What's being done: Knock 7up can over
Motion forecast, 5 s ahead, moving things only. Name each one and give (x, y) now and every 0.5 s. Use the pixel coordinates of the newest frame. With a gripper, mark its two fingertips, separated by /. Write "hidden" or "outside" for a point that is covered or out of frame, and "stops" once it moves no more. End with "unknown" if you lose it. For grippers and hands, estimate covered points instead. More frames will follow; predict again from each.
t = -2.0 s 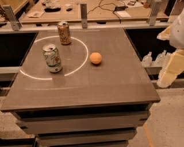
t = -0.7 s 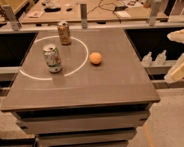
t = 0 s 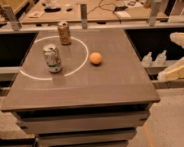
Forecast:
white robot gripper with yellow fingers: (159, 77)/(171, 37) (143, 76)/(157, 38) (124, 77)/(139, 39) (99, 75)/(114, 38) (89, 77)/(104, 40) (83, 80)/(97, 43) (73, 82)/(86, 48) (67, 81)/(79, 50) (61, 78)/(74, 50) (55, 75)/(68, 49) (48, 71)/(64, 48)

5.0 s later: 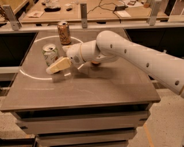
green and white 7up can: (53, 58) (52, 58) (52, 57) (51, 57) (53, 56) (54, 54) (56, 52) (55, 46) (54, 47) (52, 50) (50, 53)
white robot gripper with yellow fingers: (48, 71)/(64, 48) (44, 69)/(59, 48) (41, 64)/(53, 50) (41, 63)/(52, 51) (43, 61)/(53, 50) (44, 59)/(55, 48) (47, 57)/(56, 46) (46, 53)/(56, 40) (48, 55)/(52, 40) (51, 60)/(46, 43) (54, 65)/(41, 46)

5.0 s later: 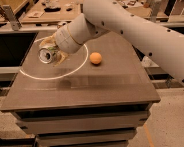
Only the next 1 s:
green and white 7up can: (50, 53) (52, 62) (53, 71)
white robot gripper with yellow fingers: (54, 65)/(41, 46) (58, 72)/(42, 56) (60, 79)/(44, 65)

